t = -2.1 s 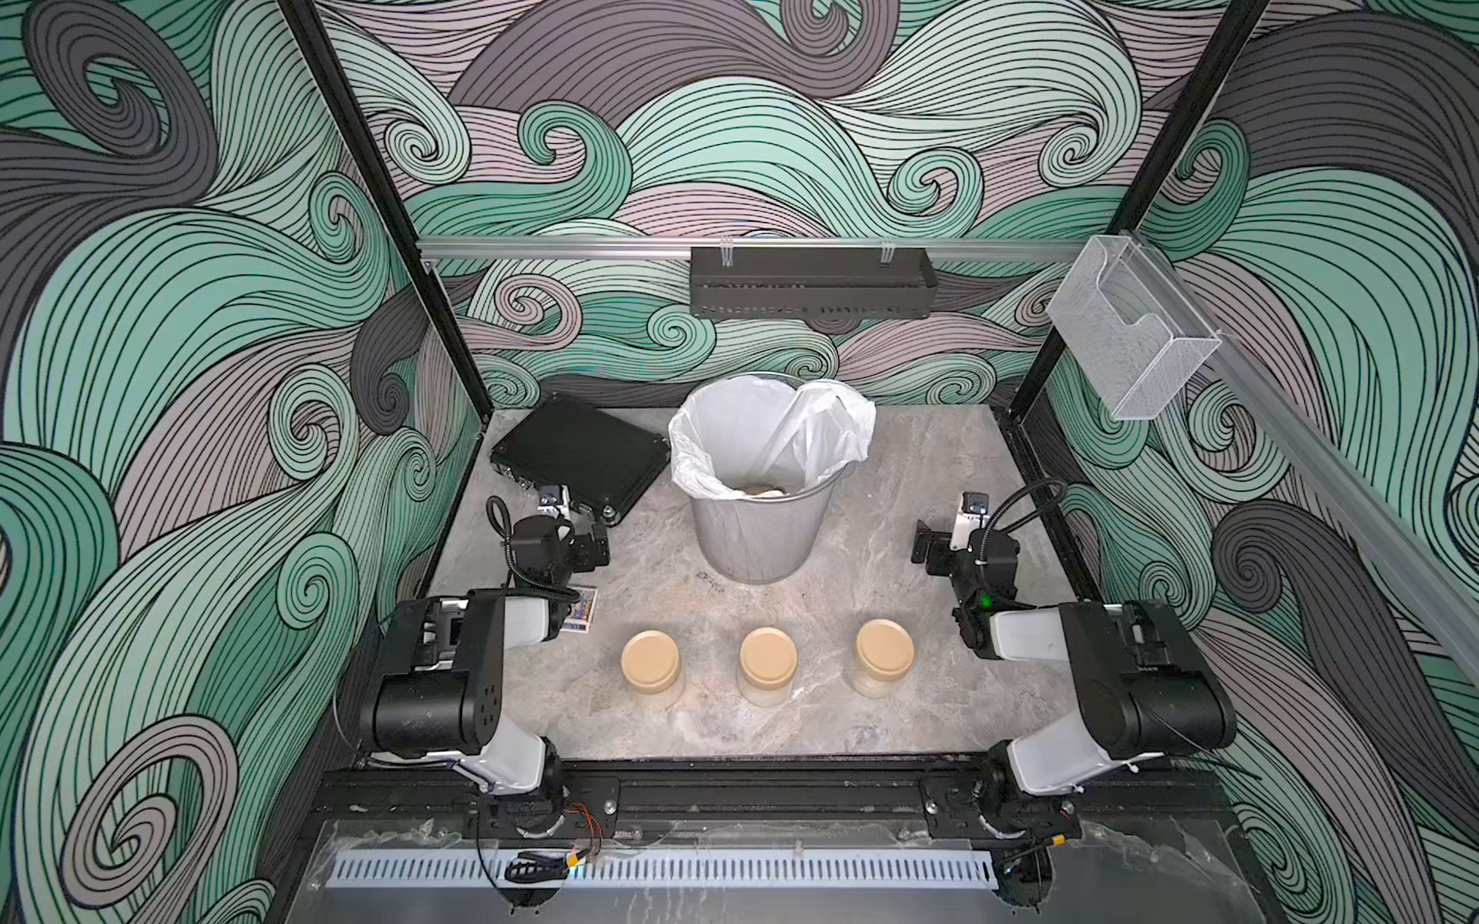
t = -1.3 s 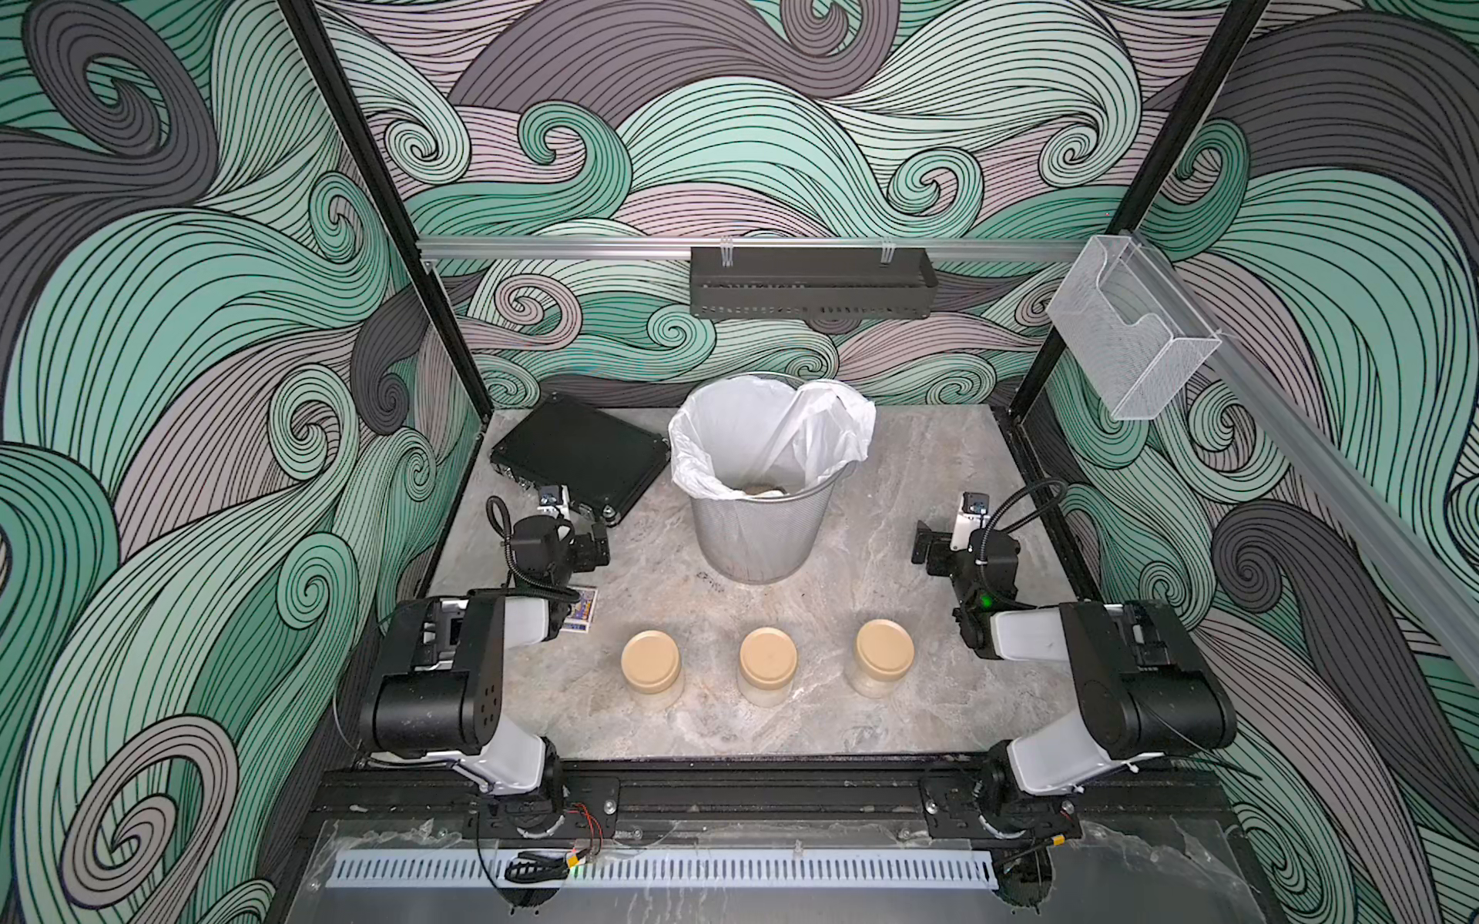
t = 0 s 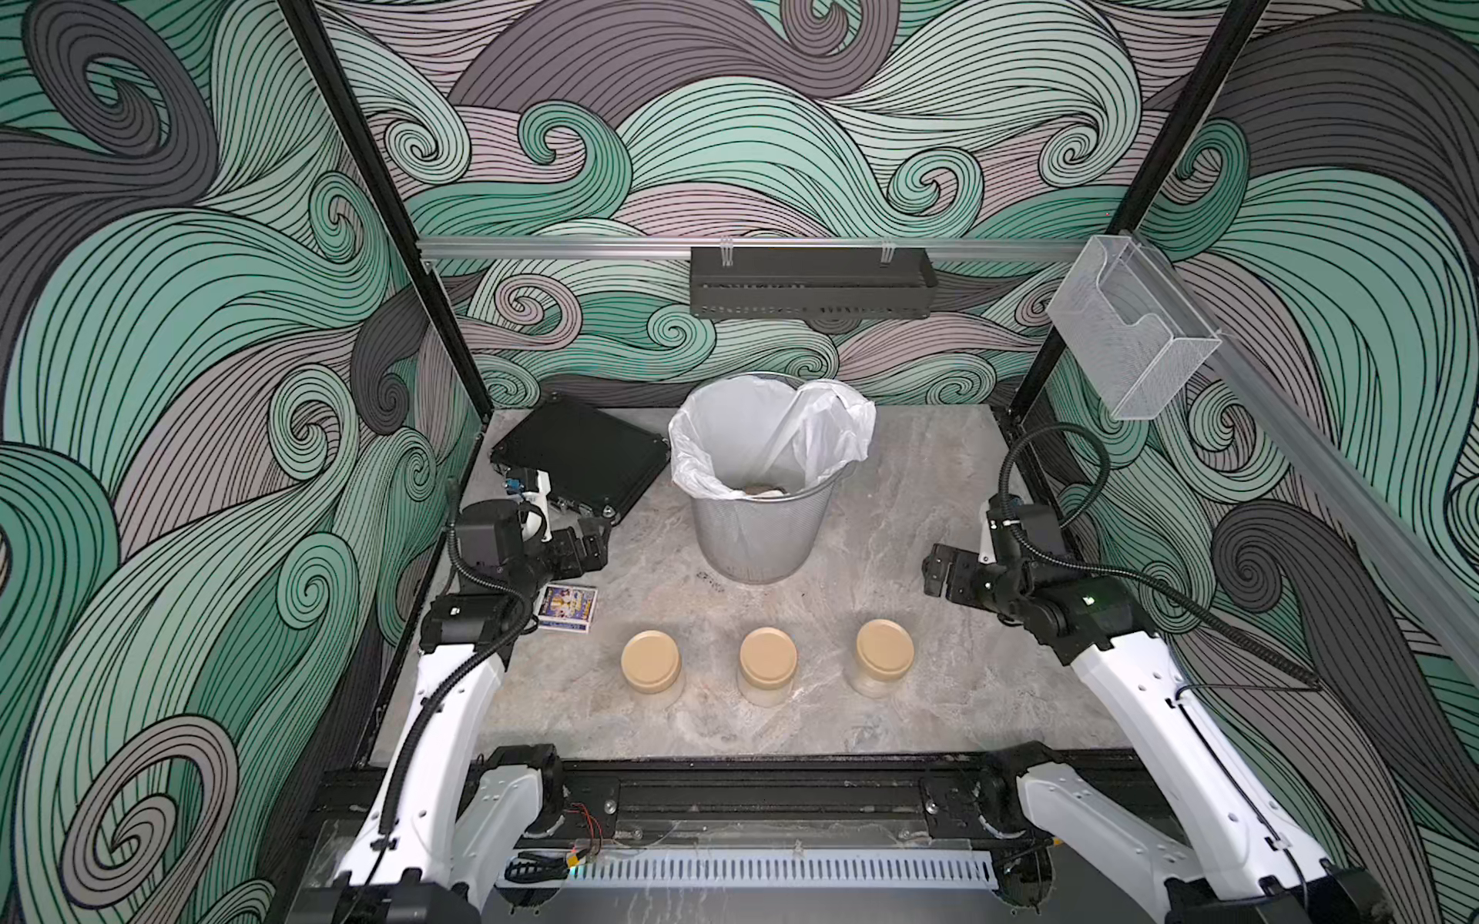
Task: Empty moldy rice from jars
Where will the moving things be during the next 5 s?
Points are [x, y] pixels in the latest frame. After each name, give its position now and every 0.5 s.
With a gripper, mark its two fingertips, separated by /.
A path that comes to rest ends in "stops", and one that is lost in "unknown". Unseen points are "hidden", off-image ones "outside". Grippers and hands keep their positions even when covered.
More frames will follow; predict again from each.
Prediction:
clear jar of rice: [878, 663] [878, 663] [878, 663] [878, 663] [878, 663] [878, 664] [878, 665] [871, 656] [840, 626] [816, 616] [796, 608]
tan round jar lid: [885, 644] [885, 644] [885, 644] [885, 644] [885, 644] [884, 646] [883, 648] [878, 640] [855, 612] [834, 602] [818, 593]
robot's left gripper: [552, 534]/[608, 524] [601, 559]/[654, 562] [619, 570]/[672, 581] [624, 578]/[676, 590] [627, 581]/[679, 595] [630, 588]/[681, 601] [632, 590]/[683, 602] [648, 594]/[695, 615] [690, 598]/[721, 646] [737, 598]/[753, 660] [779, 584]/[789, 650]
robot's right gripper: [925, 563]/[991, 579] [890, 618]/[956, 626] [869, 637]/[935, 636] [862, 644]/[928, 640] [854, 653]/[919, 645] [853, 661]/[915, 653] [856, 660]/[910, 655] [858, 654]/[912, 649] [839, 612]/[889, 611] [819, 610]/[863, 609] [794, 600]/[832, 601]

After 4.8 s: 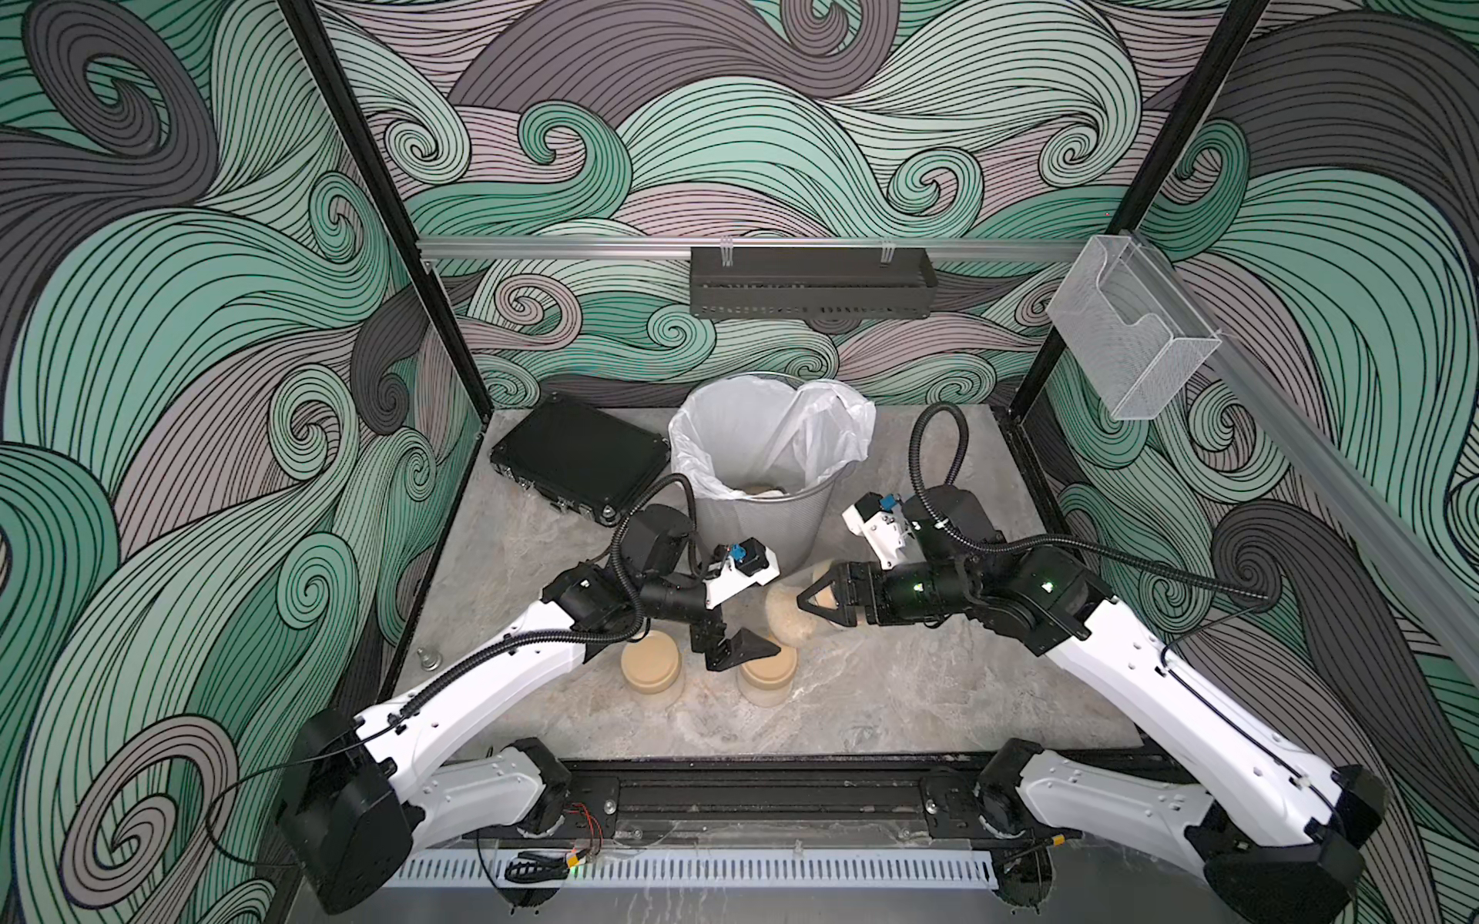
clear jar of rice: [800, 608] [789, 608] [783, 608] [783, 608] [782, 602] [774, 594] [772, 589] [772, 587] [772, 588] [772, 593] [773, 600]
tan round jar lid: [820, 594] [813, 592] [809, 591] [809, 590] [809, 578] [804, 564] [800, 559] [797, 554] [797, 558] [798, 563] [800, 570]
robot's left gripper: [764, 586]/[775, 651] [793, 584]/[803, 648] [797, 592]/[805, 648] [798, 591]/[808, 647] [791, 587]/[807, 640] [778, 583]/[802, 628] [777, 578]/[802, 624] [779, 575]/[804, 620] [782, 579]/[806, 623] [789, 599]/[806, 640] [801, 607]/[809, 649]
robot's right gripper: [803, 602]/[842, 602] [786, 602]/[822, 604] [787, 601]/[822, 604] [784, 598]/[825, 601] [794, 589]/[836, 590] [799, 578]/[842, 577] [785, 560]/[824, 557] [783, 558]/[821, 556] [786, 559]/[817, 558] [789, 573]/[815, 564] [795, 581]/[814, 561]

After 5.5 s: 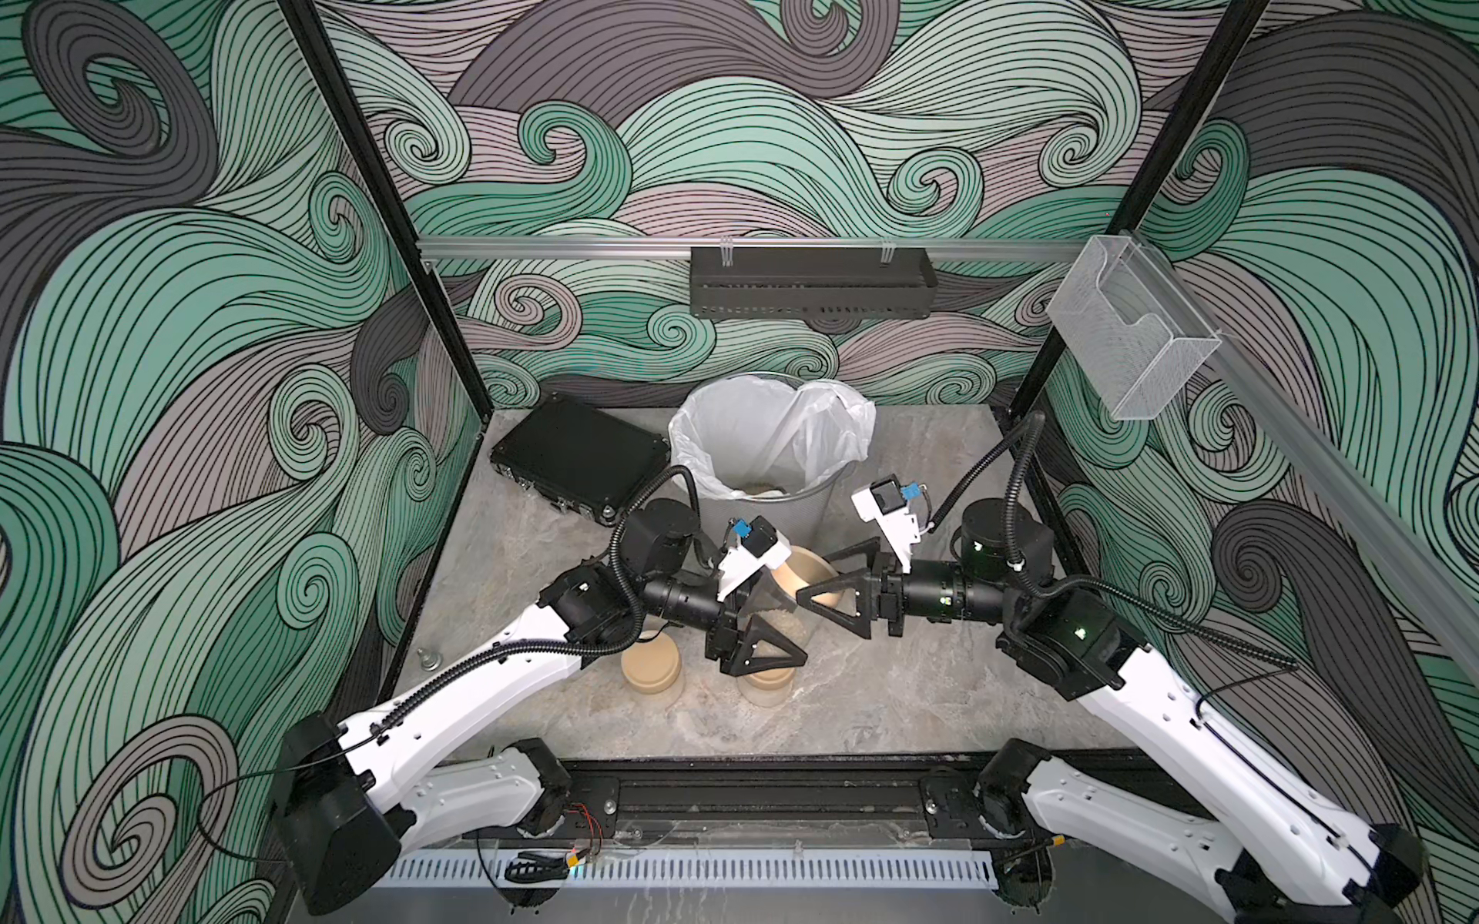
robot's left gripper: [796, 613]/[803, 659] [798, 617]/[803, 665] [798, 615]/[803, 664] [787, 600]/[797, 655] [764, 578]/[784, 635] [770, 568]/[793, 623] [779, 572]/[801, 628] [784, 577]/[805, 633] [793, 593]/[808, 649] [798, 625]/[800, 680] [800, 638]/[796, 692]
robot's right gripper: [799, 592]/[814, 566] [804, 601]/[812, 568] [804, 606]/[815, 563] [814, 606]/[829, 565] [829, 598]/[853, 567] [808, 578]/[839, 554] [791, 578]/[824, 556] [791, 575]/[819, 557] [795, 585]/[819, 562] [800, 614]/[811, 579] [803, 625]/[809, 585]

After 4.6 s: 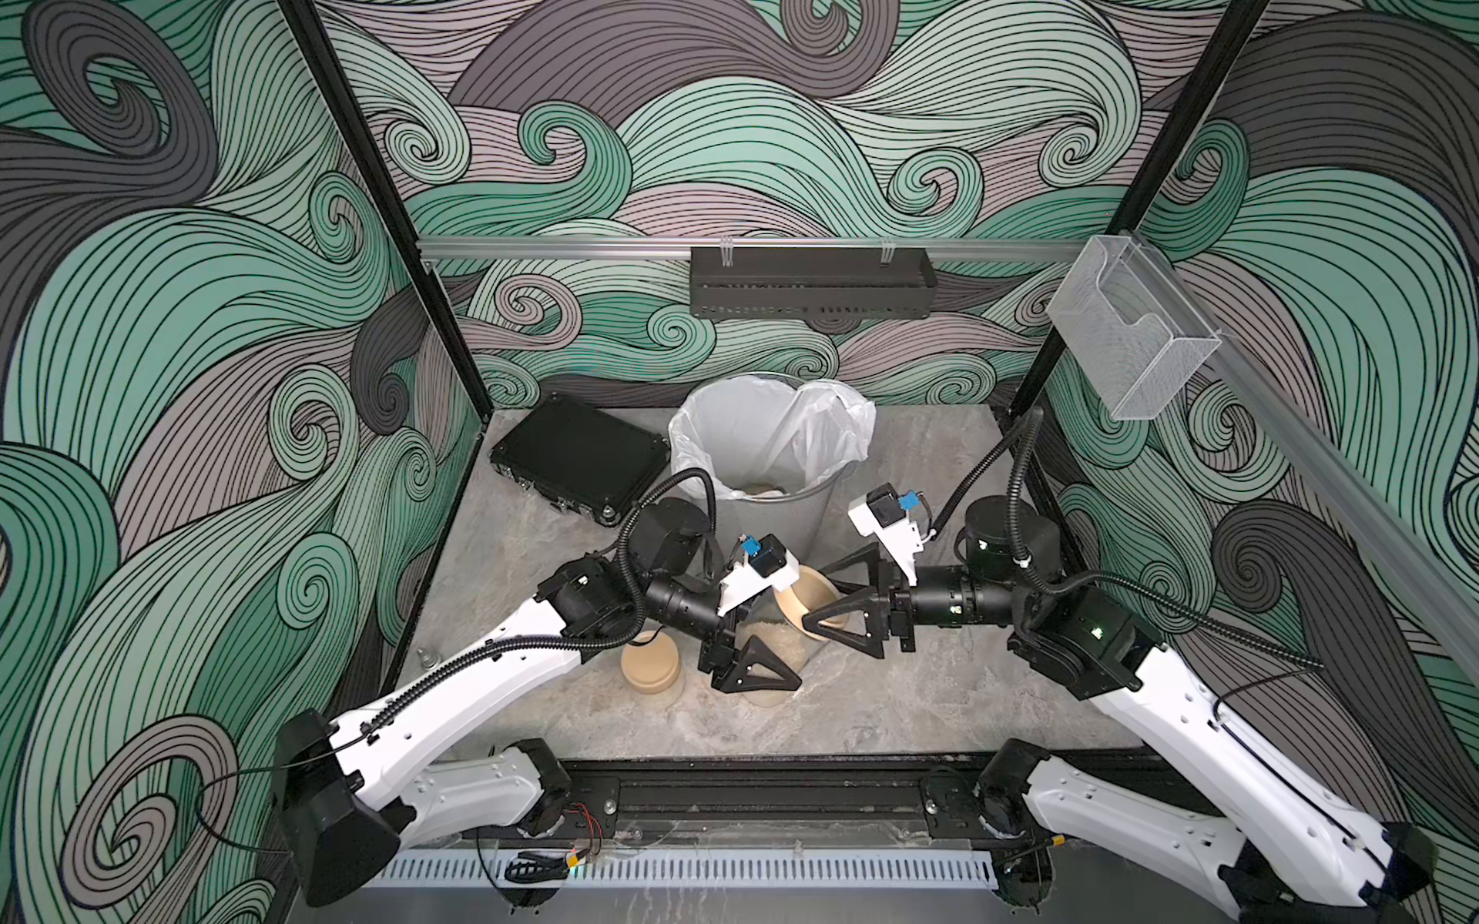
robot's left gripper: [798, 630]/[799, 684] [801, 638]/[797, 692] [807, 639]/[803, 694] [793, 611]/[800, 671] [778, 592]/[792, 654] [775, 586]/[792, 646] [781, 583]/[799, 641] [785, 584]/[802, 642] [788, 594]/[802, 652] [798, 627]/[799, 682] [799, 631]/[800, 684]
robot's right gripper: [801, 618]/[810, 582] [803, 626]/[810, 585] [797, 624]/[805, 573] [809, 615]/[821, 565] [826, 615]/[843, 569] [818, 587]/[843, 555] [800, 589]/[828, 560] [790, 588]/[821, 562] [796, 592]/[820, 566] [802, 620]/[815, 585] [807, 616]/[815, 580]

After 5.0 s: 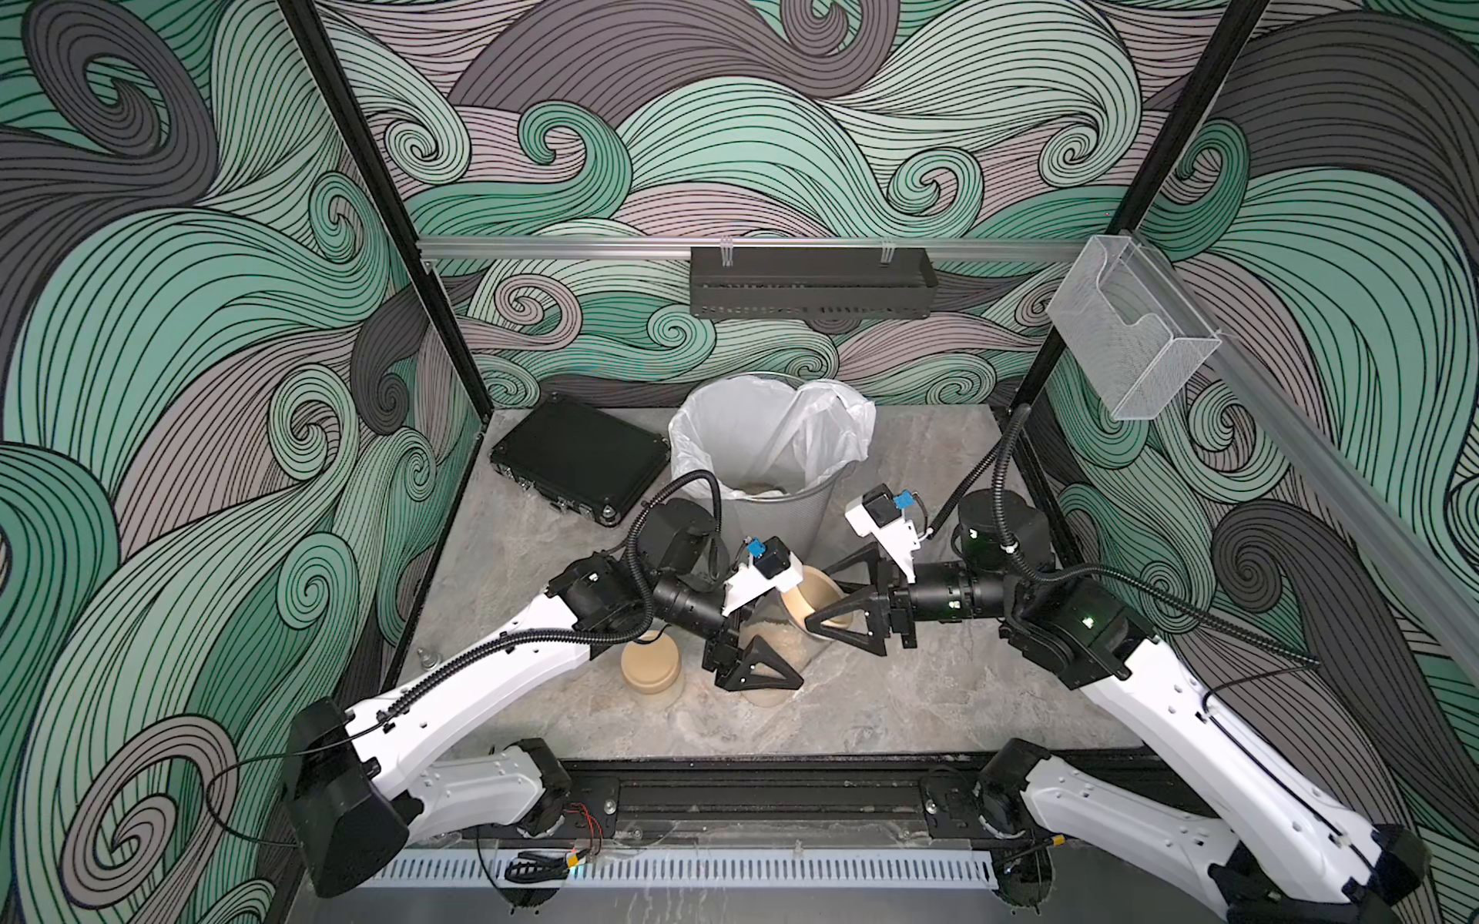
tan round jar lid: [813, 601] [815, 589] [820, 582] [820, 575] [825, 564] [826, 555] [823, 543] [823, 528] [820, 539] [835, 561] [837, 557]
robot's left gripper: [799, 631]/[800, 684] [799, 610]/[804, 667] [800, 607]/[806, 665] [800, 603]/[808, 660] [798, 597]/[809, 653] [800, 593]/[811, 649] [800, 589]/[812, 643] [803, 595]/[813, 650] [802, 611]/[810, 666] [793, 606]/[805, 661] [784, 595]/[800, 651]
robot's right gripper: [807, 616]/[815, 580] [808, 601]/[816, 563] [813, 593]/[822, 558] [813, 584]/[821, 554] [819, 573]/[829, 543] [816, 561]/[826, 533] [815, 553]/[825, 526] [817, 523]/[831, 500] [819, 511]/[829, 494] [848, 518]/[867, 506] [873, 544]/[899, 538]

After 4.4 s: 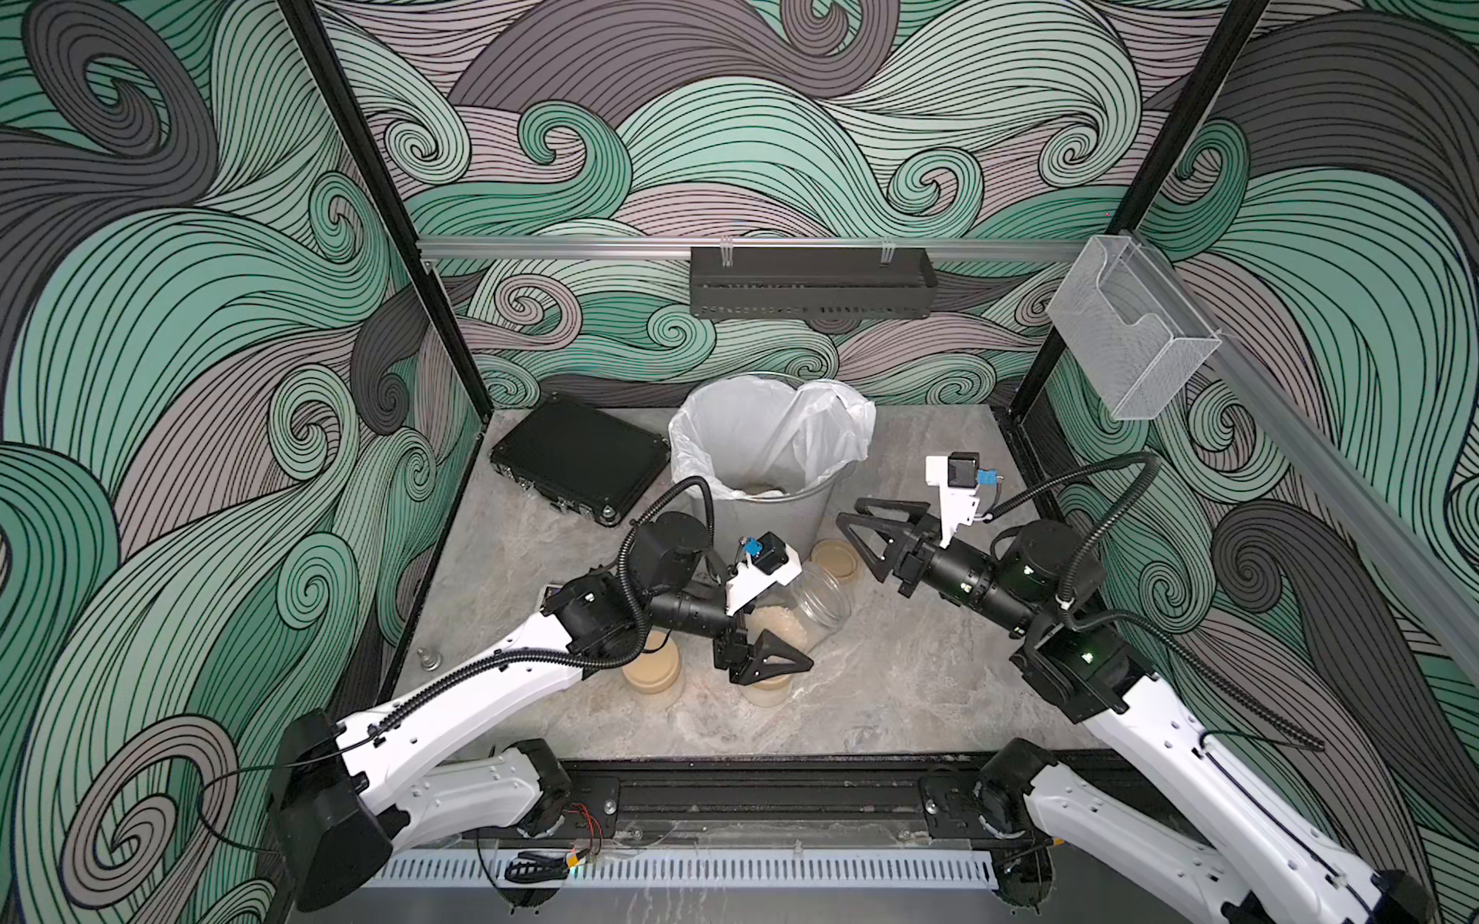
clear jar of rice: [797, 614] [790, 609] [783, 604] [769, 588] [743, 556] [738, 508] [746, 435] [736, 403] [738, 411] [745, 418] [753, 424]
robot's left gripper: [798, 607]/[809, 662] [786, 598]/[801, 654] [780, 592]/[798, 648] [774, 590]/[793, 647] [744, 559]/[767, 618] [732, 510]/[758, 562] [743, 429]/[769, 469] [732, 390]/[756, 427] [741, 405]/[759, 442] [761, 430]/[776, 467] [763, 426]/[779, 465]
robot's right gripper: [837, 516]/[854, 503] [871, 539]/[896, 533] [866, 558]/[895, 551] [862, 558]/[891, 548] [866, 554]/[893, 537] [858, 549]/[887, 528] [829, 455]/[851, 424] [788, 385]/[799, 361] [769, 408]/[778, 388] [763, 429]/[771, 408] [762, 430]/[768, 416]

